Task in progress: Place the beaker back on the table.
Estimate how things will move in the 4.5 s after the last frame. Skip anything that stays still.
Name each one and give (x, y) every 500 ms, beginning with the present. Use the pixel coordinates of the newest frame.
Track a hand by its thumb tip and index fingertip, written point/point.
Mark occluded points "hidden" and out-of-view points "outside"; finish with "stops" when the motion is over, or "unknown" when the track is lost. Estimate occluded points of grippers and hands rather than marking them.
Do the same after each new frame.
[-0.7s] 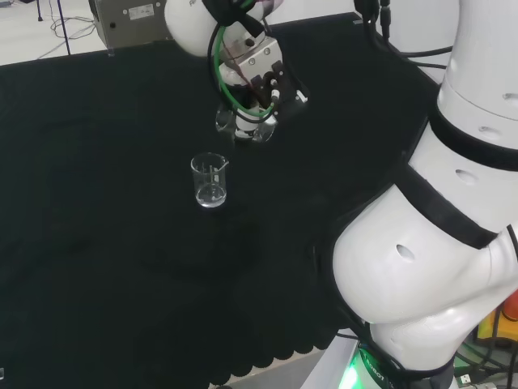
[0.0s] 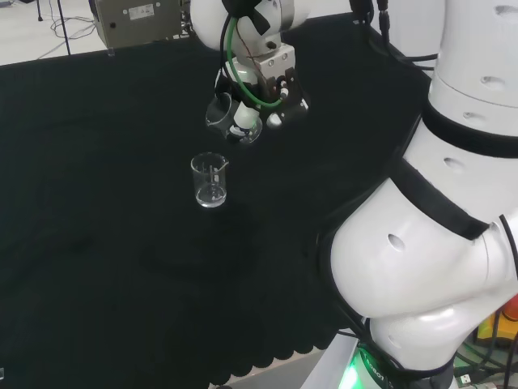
clear glass beaker: (234, 120) (236, 122) (238, 124) (235, 131) (233, 136) (231, 139) (231, 142) (233, 142) stops
robot hand: (231, 138)/(220, 100) (234, 138)/(224, 102) (237, 138)/(228, 104) (233, 144)/(227, 111) (230, 148)/(226, 116) (227, 151)/(224, 119) (228, 153)/(225, 121) (229, 153)/(226, 122) (228, 148)/(224, 117) (227, 139)/(224, 107)

